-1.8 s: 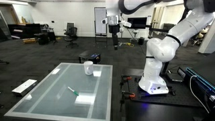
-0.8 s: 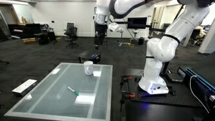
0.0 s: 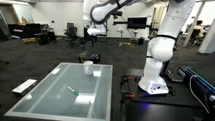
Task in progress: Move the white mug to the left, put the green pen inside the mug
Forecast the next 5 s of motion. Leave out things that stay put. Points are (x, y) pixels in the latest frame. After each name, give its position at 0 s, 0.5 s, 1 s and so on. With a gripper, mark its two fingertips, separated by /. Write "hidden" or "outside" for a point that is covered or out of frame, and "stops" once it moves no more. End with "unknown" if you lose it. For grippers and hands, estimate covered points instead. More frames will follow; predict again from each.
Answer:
white mug: (89, 68) (89, 68) (89, 68) (89, 68) (89, 68) (89, 68) (89, 68) (89, 68) (88, 68) (87, 68) (84, 70)
gripper: (92, 47)/(83, 49) (91, 49)/(82, 51) (91, 50)/(82, 51) (90, 53)/(81, 55) (90, 56)/(81, 58) (89, 60)/(80, 61) (88, 63)/(79, 64) (88, 65)/(79, 66) (85, 67)/(81, 67) (83, 67)/(82, 67) (80, 69)/(79, 69)

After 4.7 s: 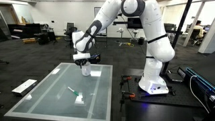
white mug: (86, 69) (82, 71) (76, 73) (72, 75) (69, 77) (66, 79) (64, 81) (62, 84) (61, 86) (61, 87) (61, 88)
gripper: (82, 68)/(81, 68) (77, 70)/(76, 70) (71, 72)/(70, 72) (67, 74)/(66, 74) (63, 77)/(62, 77) (61, 79)/(60, 80) (59, 81)/(57, 82) (57, 84)/(56, 85) (56, 87)/(55, 88) (56, 89)/(55, 90) (56, 90)/(55, 91)

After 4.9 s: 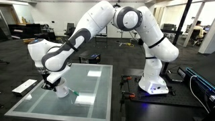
gripper: (56, 90)/(55, 91) (56, 90)/(55, 91) (56, 89)/(53, 91) (56, 86)/(50, 91) (57, 79)/(45, 87) (60, 73)/(47, 81) (67, 65)/(54, 71) (74, 63)/(63, 68) (77, 70)/(66, 75) (77, 70)/(66, 75) (76, 72)/(65, 77)

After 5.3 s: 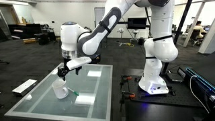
gripper: (76, 74)/(64, 80) (78, 77)/(66, 82) (81, 78)/(70, 82) (82, 79)/(71, 83) (84, 81)/(73, 85) (84, 82)/(75, 87) (84, 84)/(75, 89) (83, 85)/(74, 91) (80, 87)/(72, 91) (77, 88)/(71, 92) (75, 89)/(73, 90)

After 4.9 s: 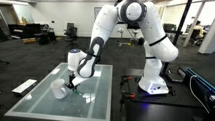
green and white pen: (74, 90) (74, 90) (75, 86) (76, 81) (78, 77) (80, 74) (83, 70) (82, 70) (78, 68) (72, 67) (72, 67)
gripper: (75, 89)/(73, 90) (74, 89)/(73, 90) (74, 87)/(72, 88) (76, 82)/(75, 83) (79, 76)/(77, 77) (83, 69)/(82, 70) (84, 69)/(82, 70) (82, 70)/(81, 71) (78, 68)/(77, 69) (71, 67)/(71, 68) (72, 68)/(71, 68)

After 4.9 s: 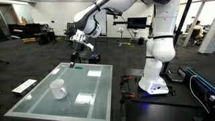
green and white pen: (72, 67) (71, 68) (70, 67) (68, 67) (65, 67) (62, 67) (58, 68) (57, 68) (56, 68) (54, 69) (54, 72)
gripper: (72, 67)/(71, 68) (71, 68)/(71, 68) (69, 68)/(69, 67) (68, 68)/(68, 68) (65, 68)/(65, 67) (59, 66)/(60, 65) (57, 67)/(57, 67) (57, 69)/(57, 69) (55, 68)/(56, 68) (54, 70)/(55, 70) (54, 74)/(55, 75)

